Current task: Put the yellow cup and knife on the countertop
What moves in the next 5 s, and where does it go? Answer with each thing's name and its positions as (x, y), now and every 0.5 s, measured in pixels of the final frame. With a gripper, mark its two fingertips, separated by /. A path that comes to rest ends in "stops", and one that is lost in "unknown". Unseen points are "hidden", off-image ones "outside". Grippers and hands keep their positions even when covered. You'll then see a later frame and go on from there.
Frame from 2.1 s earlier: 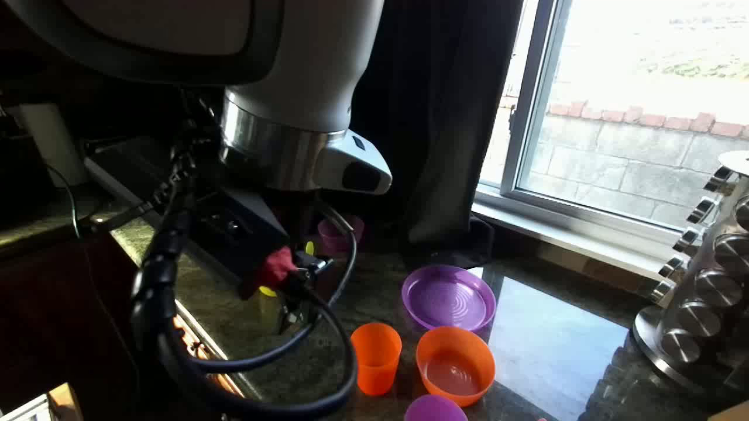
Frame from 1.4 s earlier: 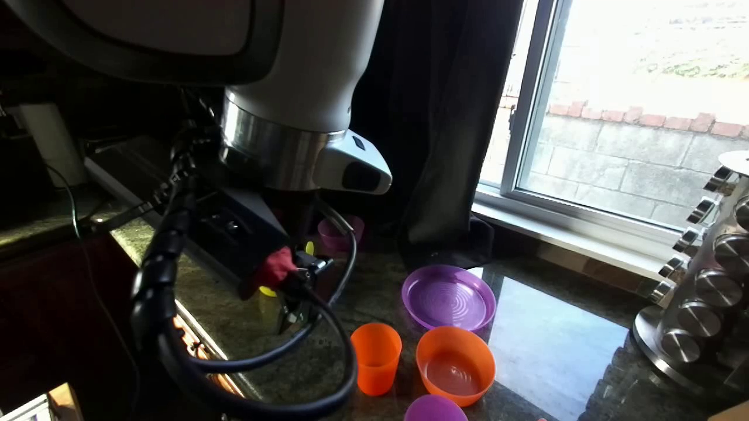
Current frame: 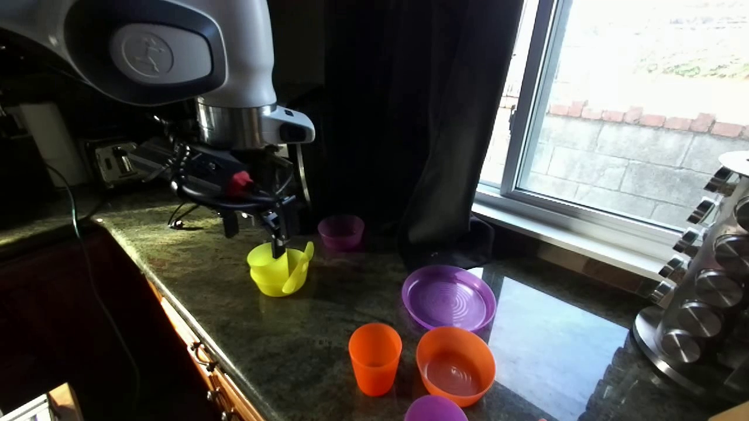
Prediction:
yellow cup: (269, 268) (269, 268) (269, 268) (269, 268) (269, 268) (269, 268) (269, 268) (270, 268) (271, 265) (273, 262) (279, 248)
gripper: (279, 255)/(235, 237) (285, 258)/(243, 243) (290, 251)/(248, 237) (284, 247)/(245, 234) (293, 254)/(259, 241) (298, 262)/(268, 247) (290, 265)/(278, 259) (289, 264)/(281, 259) (286, 261)/(284, 261) (286, 257)/(285, 256) (281, 236)/(279, 235)

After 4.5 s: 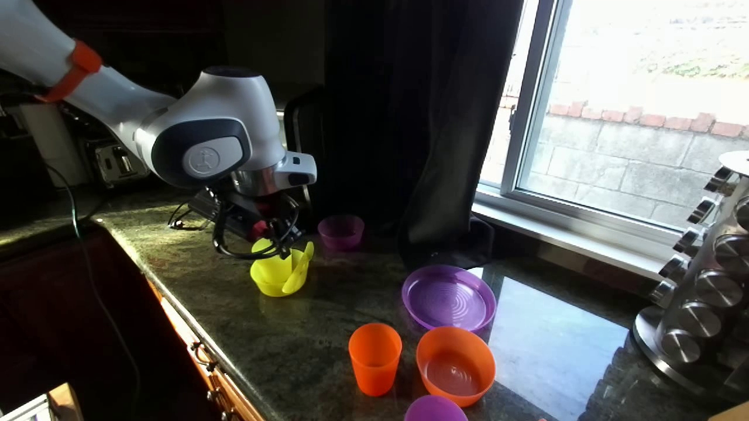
yellow cup: (273, 262) (279, 247) (285, 233) (295, 226) (320, 249) (342, 275) (350, 290) (356, 294) stops
gripper: (286, 256)/(285, 255) (280, 235)/(278, 234) (279, 221)/(277, 221) (310, 219)/(308, 218) (335, 245)/(333, 244) (359, 273)/(358, 272) (366, 289)/(365, 288) (372, 292)/(365, 286) (383, 279)/(357, 261) (355, 245)/(321, 229) (325, 249)/(286, 240)

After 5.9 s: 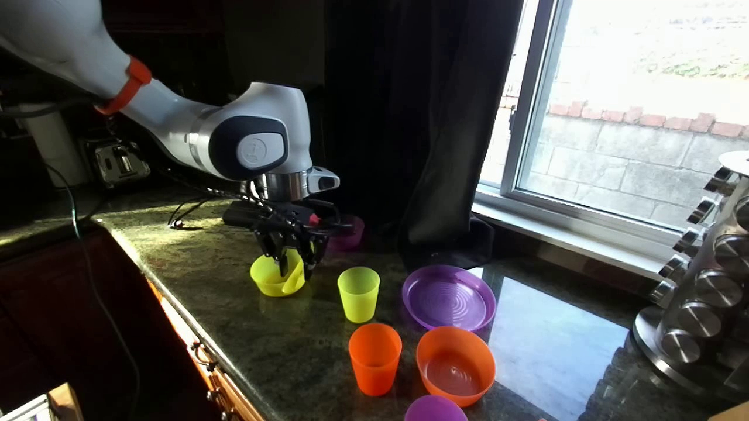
yellow plastic knife: (298, 269) (298, 269) (297, 269) (282, 260) (267, 250) (231, 251) (231, 267) (234, 284) stops
gripper: (309, 277)/(286, 274) (311, 279)/(280, 276) (300, 281)/(290, 280) (300, 278)/(290, 277) (273, 263)/(262, 262) (233, 264)/(221, 263) (234, 279)/(223, 279) (237, 292)/(222, 291) (245, 285)/(207, 280) (220, 271)/(175, 261) (257, 236)/(212, 228)

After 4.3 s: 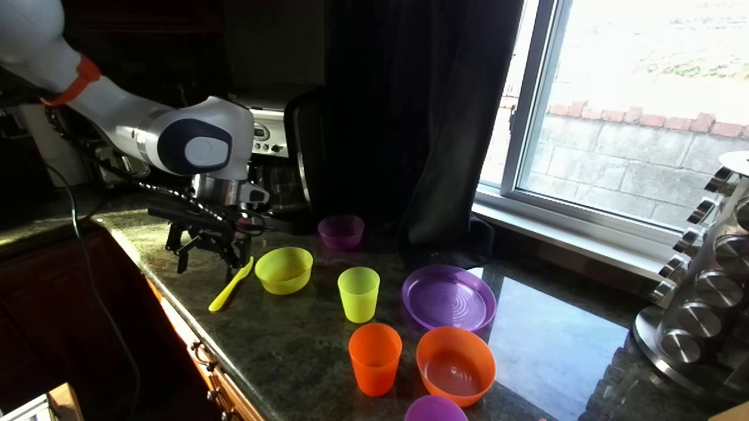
yellow cup: (359, 294) (359, 294) (359, 294) (359, 294) (359, 294) (359, 294) (359, 294) (345, 287) (331, 284) stops
gripper: (228, 281)/(184, 271) (230, 253)/(185, 243) (302, 226)/(256, 220) (365, 236)/(321, 228) (390, 273)/(346, 259) (389, 292)/(347, 277) (388, 300)/(358, 288) (363, 292)/(356, 289) (348, 287)/(346, 286) (343, 286)/(335, 283) (348, 267)/(318, 257)

